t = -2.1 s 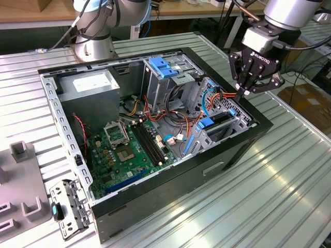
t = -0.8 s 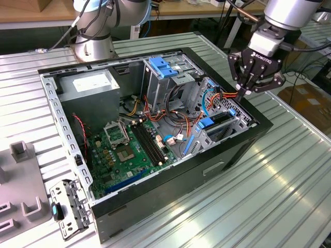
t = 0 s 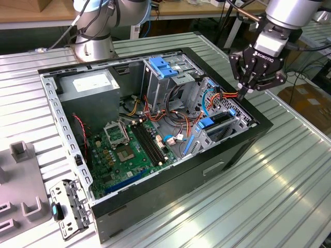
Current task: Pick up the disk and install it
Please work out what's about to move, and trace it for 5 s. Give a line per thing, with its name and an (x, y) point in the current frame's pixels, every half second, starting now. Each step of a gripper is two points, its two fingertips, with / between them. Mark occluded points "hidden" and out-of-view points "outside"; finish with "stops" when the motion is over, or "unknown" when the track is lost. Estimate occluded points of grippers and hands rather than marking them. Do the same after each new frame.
gripper: (241, 96)/(242, 97) (241, 95)/(242, 96) (243, 94)/(243, 94) (244, 93)/(244, 93) (244, 93)/(244, 93) (244, 92)/(245, 92) (240, 91)/(246, 92) (238, 91)/(245, 92) (236, 92)/(244, 94) (240, 92)/(242, 93) (240, 91)/(243, 92)

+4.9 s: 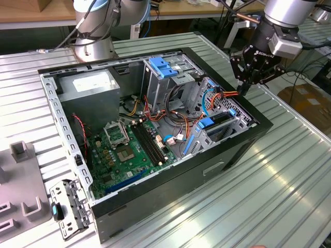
black power cable connector: (241, 93) (241, 93) (240, 93) (237, 95) (236, 95) (236, 96) (235, 96) (235, 96) (234, 96) (233, 96) (231, 97)
gripper: (240, 91)/(243, 92) (240, 91)/(243, 92) (239, 92)/(242, 92) (236, 93)/(239, 93) (235, 93)/(238, 94) (235, 93)/(238, 94) (235, 93)/(238, 94) stops

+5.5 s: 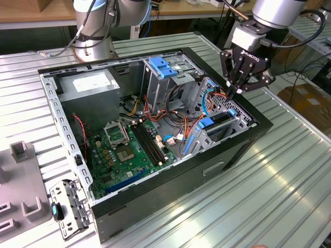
black power cable connector: (229, 97) (227, 98) (226, 99) (226, 102) (226, 104) (225, 106) (224, 108) (223, 109) stops
gripper: (230, 96)/(232, 97) (228, 97)/(230, 98) (227, 98)/(229, 99) (228, 100)/(230, 102) (228, 103)/(230, 105) (226, 105)/(228, 107) (225, 106)/(227, 107) (225, 108)/(226, 110) (224, 109)/(226, 111) stops

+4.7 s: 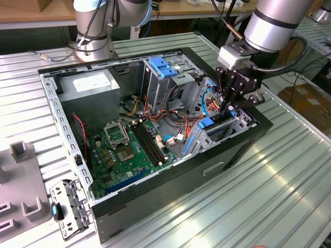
gripper: (223, 111)/(225, 113) (223, 111)/(225, 113) (223, 108)/(227, 112) (225, 110)/(225, 110) (225, 110)/(225, 110) (225, 110)/(225, 110) (224, 110)/(225, 111) (223, 111)/(223, 111) (227, 105)/(227, 105) (229, 98)/(229, 98) (225, 91)/(225, 91)

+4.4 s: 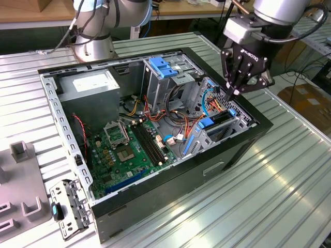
gripper: (229, 99)/(229, 99) (226, 92)/(226, 93) (220, 85)/(220, 86) (220, 86)/(221, 86) (218, 85)/(220, 86) (216, 84)/(220, 87) (215, 86)/(219, 89) (216, 89)/(220, 92) (217, 91)/(219, 92) stops

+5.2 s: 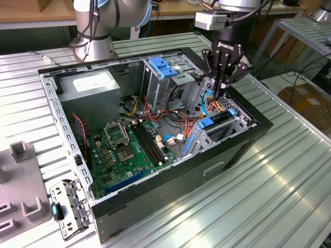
blue SATA cable connector: (216, 96) (217, 99) (217, 102) (218, 105) (218, 107) (218, 110) (217, 111) (217, 112) stops
gripper: (217, 94)/(219, 95) (217, 97)/(219, 98) (218, 100)/(220, 101) (220, 105)/(222, 106) (220, 107)/(222, 108) (220, 108)/(222, 110) stops

